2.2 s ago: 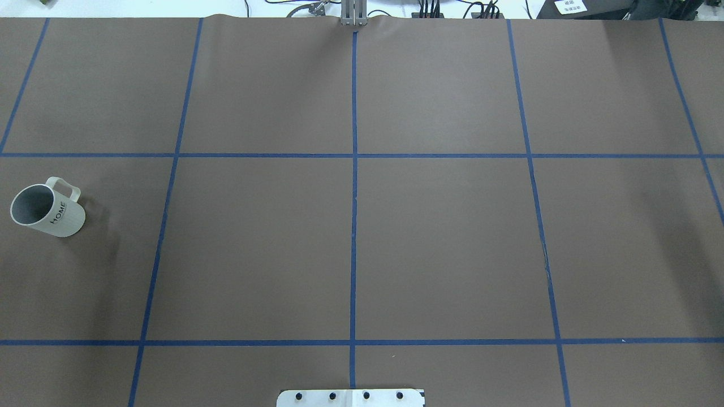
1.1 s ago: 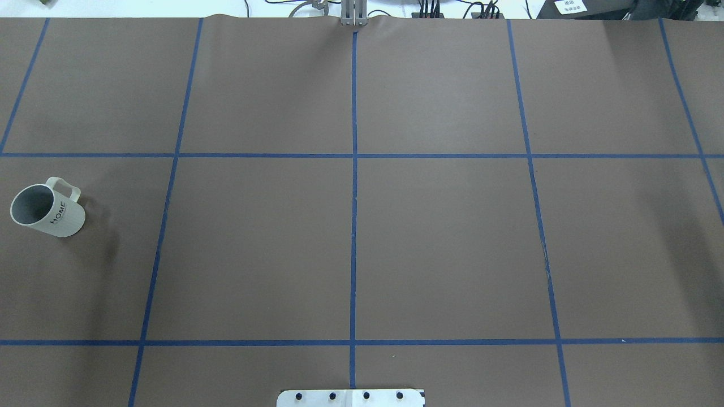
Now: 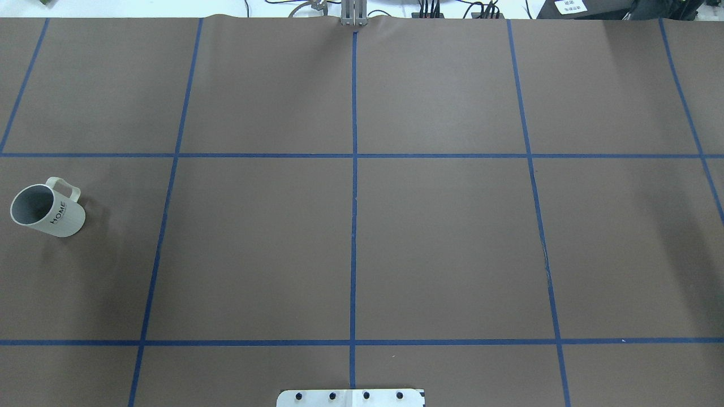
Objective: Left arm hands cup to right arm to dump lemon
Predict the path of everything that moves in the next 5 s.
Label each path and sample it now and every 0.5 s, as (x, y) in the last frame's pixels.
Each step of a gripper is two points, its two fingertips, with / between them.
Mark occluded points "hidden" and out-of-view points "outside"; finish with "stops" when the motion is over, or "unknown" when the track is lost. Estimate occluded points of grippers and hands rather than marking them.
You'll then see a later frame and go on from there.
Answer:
white mug: (49, 209) (49, 209) (49, 209) (51, 209) (71, 192) (117, 157) (184, 130) (245, 115) (293, 98) (339, 77) (359, 70)
robot's left gripper: outside outside/(11, 191) outside/(36, 209) (10, 210)/(35, 213) (45, 194)/(46, 194) (84, 156)/(86, 156) (150, 129)/(152, 129) (220, 125)/(222, 124) (274, 110)/(275, 109) (322, 84)/(324, 83) (337, 80)/(338, 79)
robot's right gripper: outside outside outside outside outside outside outside (654, 140)/(689, 132) (528, 137)/(566, 134) (433, 154)/(474, 146) (376, 169)/(420, 158)

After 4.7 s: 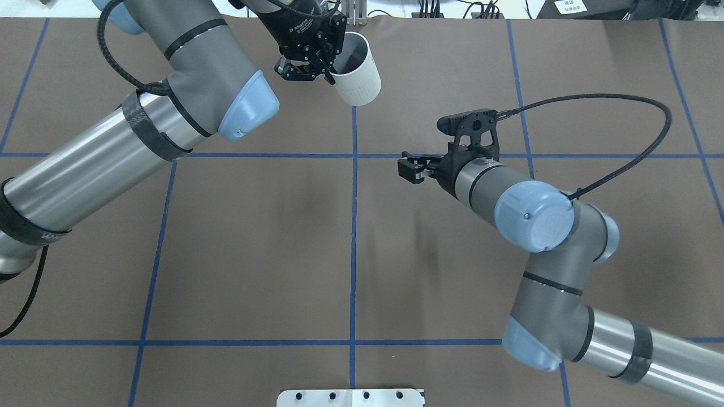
white mug: (356, 69) (360, 73) (365, 92) (369, 113) (379, 126) (386, 133) (388, 142) (389, 146) (390, 150) (390, 155) (393, 158)
robot's left gripper: (332, 80)/(334, 79) (338, 83)/(339, 81) (344, 103)/(346, 102) (348, 121)/(350, 120) (360, 133)/(361, 132) (365, 139)/(366, 138) (369, 150)/(371, 149) (372, 153)/(373, 152) (370, 157)/(371, 156) (366, 165)/(368, 164) (371, 171)/(373, 169)
robot's right gripper: (405, 157)/(447, 148) (367, 166)/(413, 156) (365, 159)/(412, 150) (369, 163)/(416, 154) (369, 168)/(417, 158) (369, 175)/(416, 163) (369, 173)/(417, 161) (367, 171)/(415, 160) (367, 170)/(415, 159) (368, 169)/(416, 158) (368, 164)/(416, 154)

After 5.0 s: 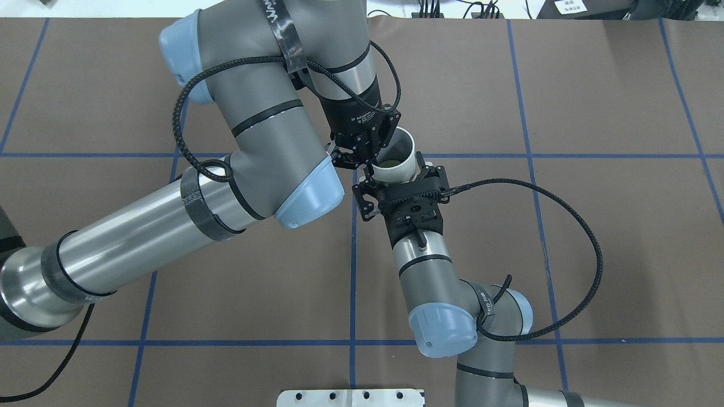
white mug: (393, 158) (392, 159) (391, 159) (389, 157) (399, 150) (443, 137) (518, 140) (606, 161) (682, 181) hidden hidden
robot's left gripper: (371, 170)/(372, 169) (375, 174)/(376, 172) (375, 175)/(378, 173) (348, 151)/(379, 127) (287, 82)/(333, 42) (219, 60)/(270, 27) (184, 51)/(236, 24) (181, 53)/(233, 28) stops
robot's right gripper: (368, 164)/(416, 154) (368, 165)/(416, 154) (366, 164)/(409, 155) (365, 165)/(408, 156) (370, 161)/(413, 152) (413, 146)/(455, 140) (486, 142)/(525, 142) (584, 159)/(619, 163) (656, 176)/(682, 185) outside outside

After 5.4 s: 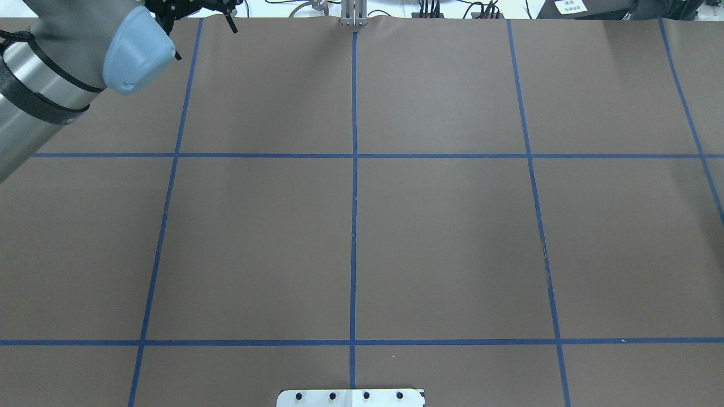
white mug: hidden hidden hidden hidden hidden hidden hidden hidden hidden (679, 77) (577, 83)
robot's left gripper: (182, 55)/(232, 31) (184, 53)/(235, 29) (185, 52)/(236, 27) (185, 47)/(237, 22) (186, 41)/(238, 16) (186, 36)/(239, 11) (186, 32)/(240, 8) (188, 36)/(241, 12) (194, 48)/(246, 25) (196, 50)/(248, 29) (225, 34)/(275, 13)
robot's right gripper: outside outside outside outside outside outside outside outside outside (691, 46)/(671, 90) (557, 62)/(569, 92)

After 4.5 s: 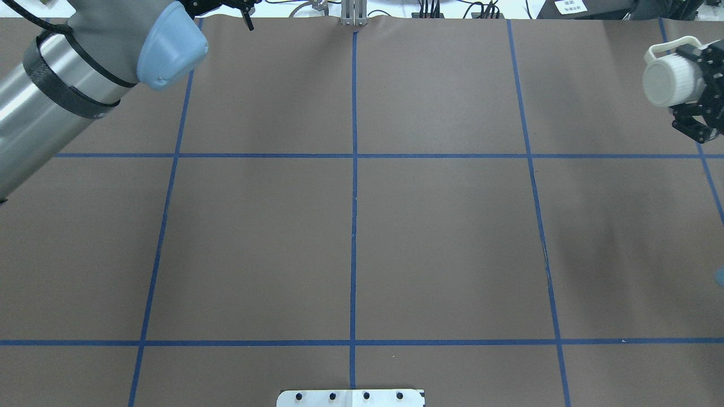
white mug: (679, 77) (567, 83) (470, 117) (434, 131) (417, 129) (405, 131) (393, 134) stops
robot's left gripper: (198, 49)/(249, 28) (227, 33)/(277, 12) (244, 35)/(293, 14) (276, 57)/(323, 33) (313, 80)/(360, 55) (328, 91)/(374, 67) (339, 111)/(381, 90) (352, 133)/(383, 119) (358, 140)/(388, 127) (363, 147)/(389, 135) (372, 147)/(382, 142)
robot's right gripper: (679, 46)/(663, 89) (545, 66)/(560, 95) (439, 118)/(471, 133) (409, 135)/(446, 142) (393, 138)/(432, 137) (380, 139)/(420, 137) (370, 143)/(411, 140) stops

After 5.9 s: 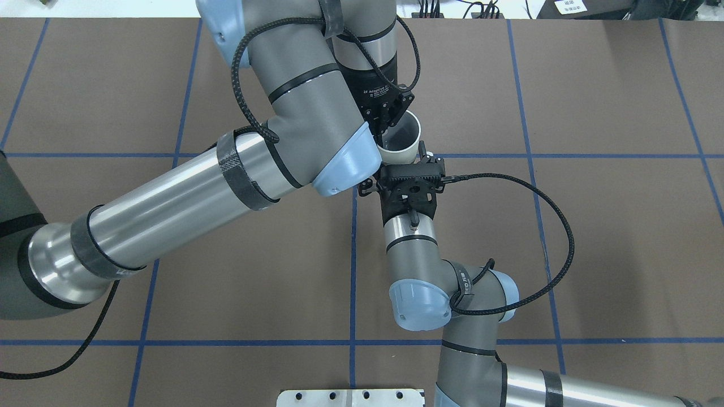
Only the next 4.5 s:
white mug: (397, 139) (384, 107) (371, 75) (311, 62) (211, 69) (120, 101) (85, 140) (54, 175) (54, 181) (57, 182)
robot's left gripper: (375, 146)/(376, 145) (379, 141)/(380, 140) (363, 98)/(365, 97) (296, 50)/(298, 49) (185, 69)/(187, 68) (86, 98)/(87, 98) (28, 140)/(29, 140) (24, 172)/(26, 172) (25, 178)/(26, 178) (30, 182)/(31, 182)
robot's right gripper: (372, 144)/(419, 143) (368, 148)/(415, 146) (365, 152)/(412, 150) (368, 146)/(415, 142) (405, 139)/(449, 128) (466, 114)/(507, 100) (568, 105)/(607, 88) (645, 139)/(683, 123) (663, 142)/(702, 130) (663, 142)/(701, 129)

